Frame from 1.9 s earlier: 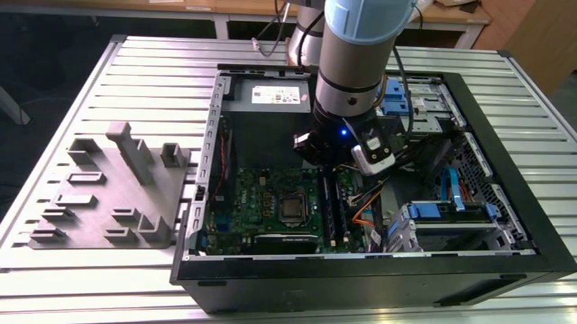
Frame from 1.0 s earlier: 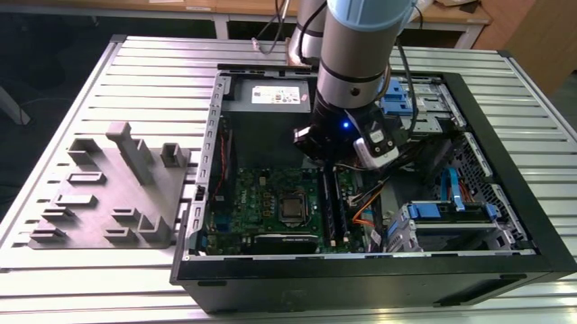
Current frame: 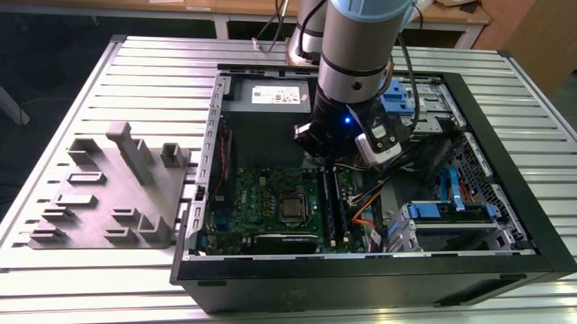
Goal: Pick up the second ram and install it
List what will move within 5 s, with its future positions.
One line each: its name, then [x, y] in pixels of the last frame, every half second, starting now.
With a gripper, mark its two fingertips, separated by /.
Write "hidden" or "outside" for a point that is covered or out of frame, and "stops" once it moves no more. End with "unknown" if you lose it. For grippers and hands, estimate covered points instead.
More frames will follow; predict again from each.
gripper: [331, 171]/[331, 171] [331, 173]/[331, 173] [331, 175]/[331, 175] [332, 177]/[332, 177] [332, 178]/[332, 178] [332, 179]/[332, 179] [332, 181]/[332, 181] [333, 184]/[333, 184] [333, 186]/[333, 186] [333, 189]/[333, 189] [334, 193]/[334, 193]

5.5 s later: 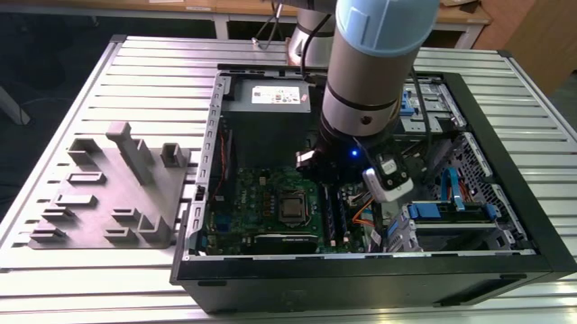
gripper: [335, 197]/[335, 197] [335, 202]/[335, 202] [336, 205]/[336, 205] [336, 209]/[336, 209] [337, 212]/[337, 212] [337, 214]/[337, 214] [337, 217]/[337, 217] stops

